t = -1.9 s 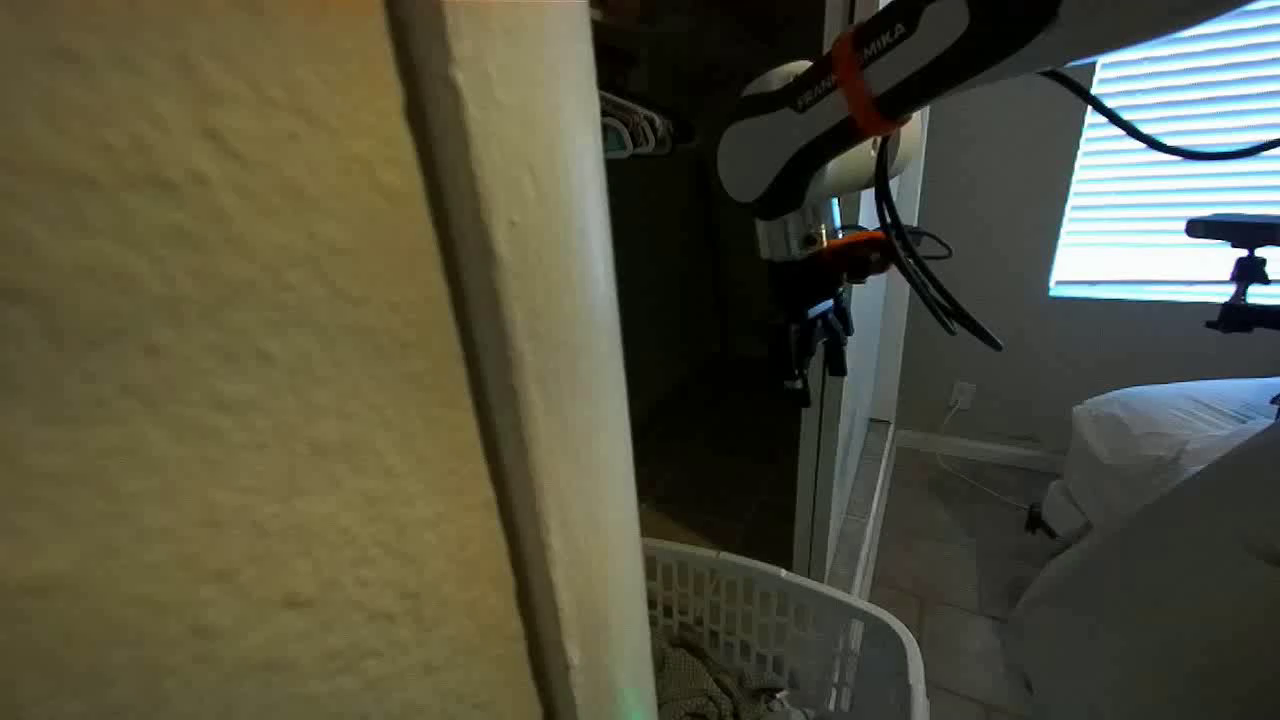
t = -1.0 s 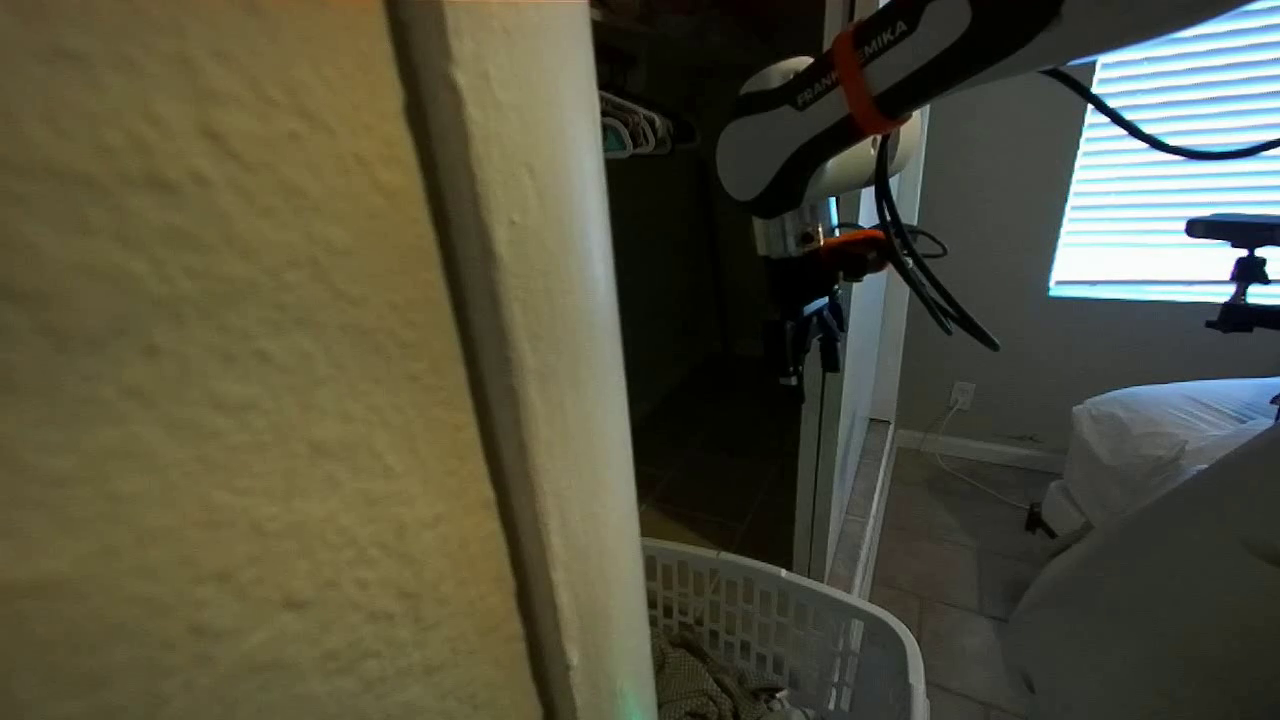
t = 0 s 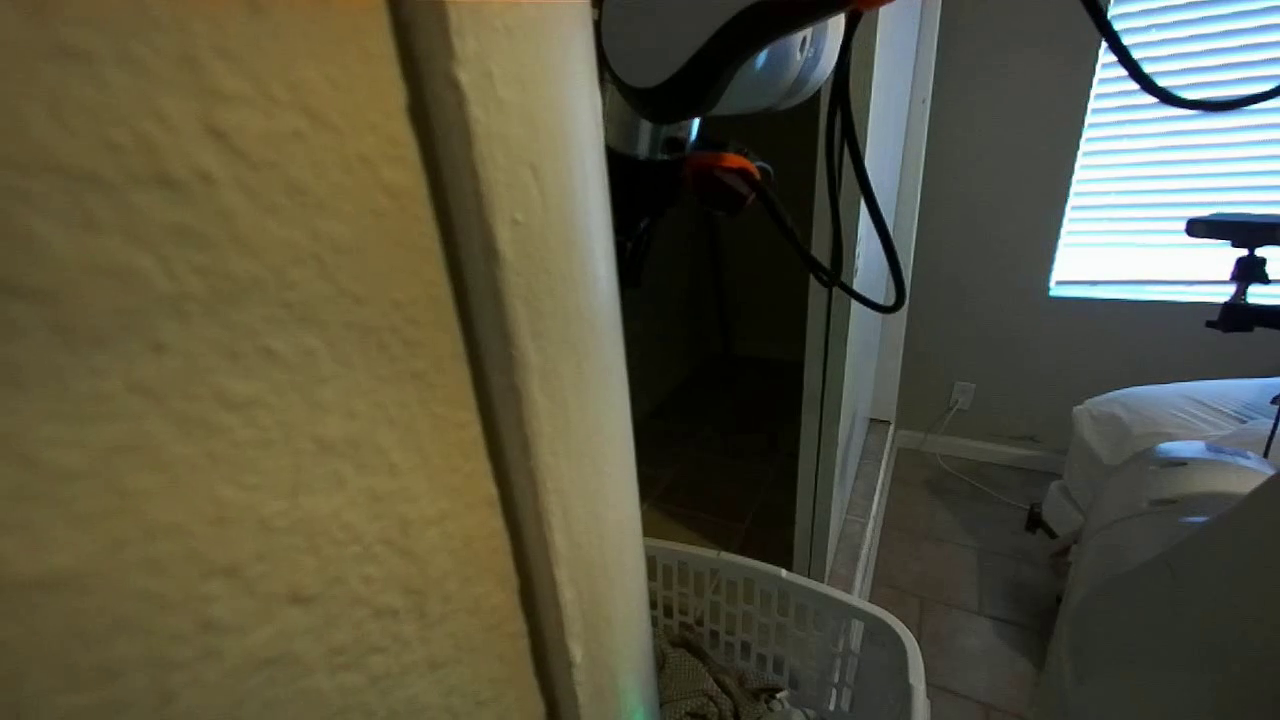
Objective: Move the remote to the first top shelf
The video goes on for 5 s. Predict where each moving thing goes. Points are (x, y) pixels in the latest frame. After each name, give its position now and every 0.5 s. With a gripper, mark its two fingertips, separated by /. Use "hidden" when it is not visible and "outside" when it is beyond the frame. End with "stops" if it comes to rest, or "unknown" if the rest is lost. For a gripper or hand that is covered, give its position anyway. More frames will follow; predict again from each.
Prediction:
black two-finger robot gripper: (588, 304)/(632, 284) (556, 290)/(601, 274) (522, 281)/(568, 269) (476, 303)/(526, 288) (421, 326)/(474, 310) (361, 348)/(415, 332) (332, 360)/(386, 344) (325, 363)/(373, 349) (331, 357)/(372, 344) (342, 346)/(376, 335) (353, 335)/(379, 326)

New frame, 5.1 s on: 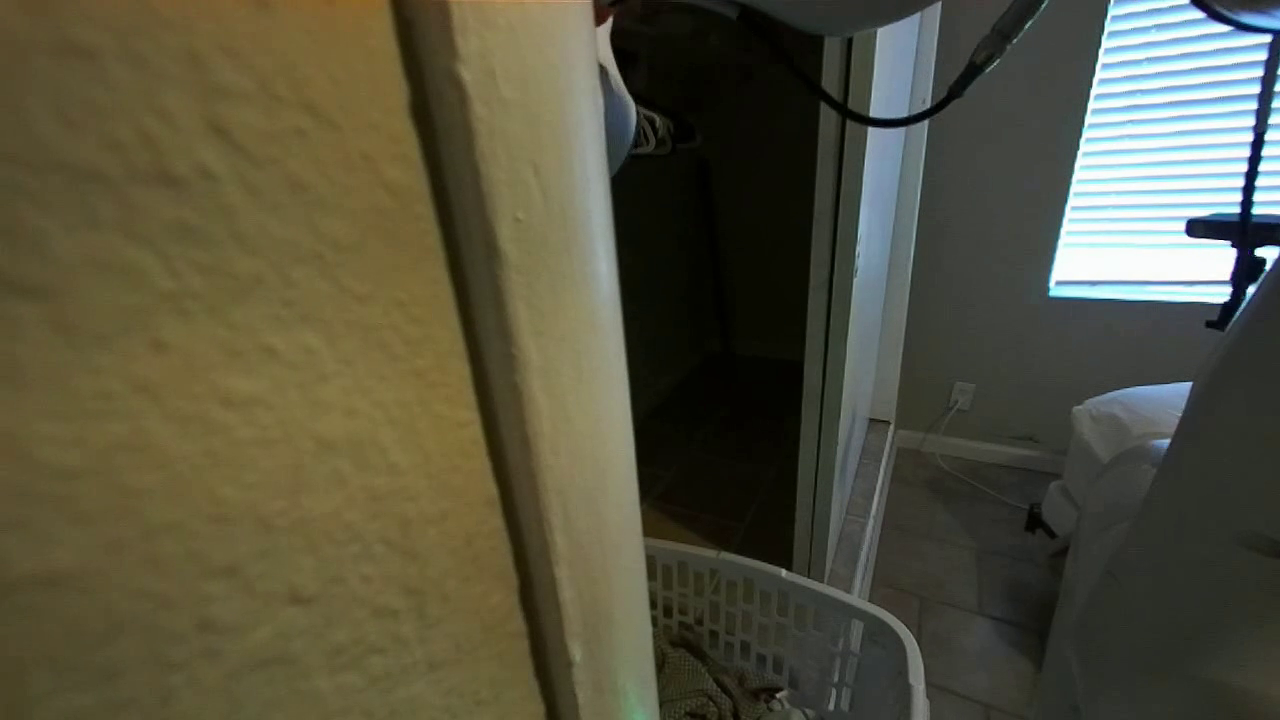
black two-finger robot gripper: (356, 332)/(380, 324) (408, 322)/(432, 314) (453, 303)/(478, 296) (456, 272)/(482, 266) (448, 220)/(474, 214) (429, 147)/(455, 141) (387, 87)/(413, 81) outside outside outside outside

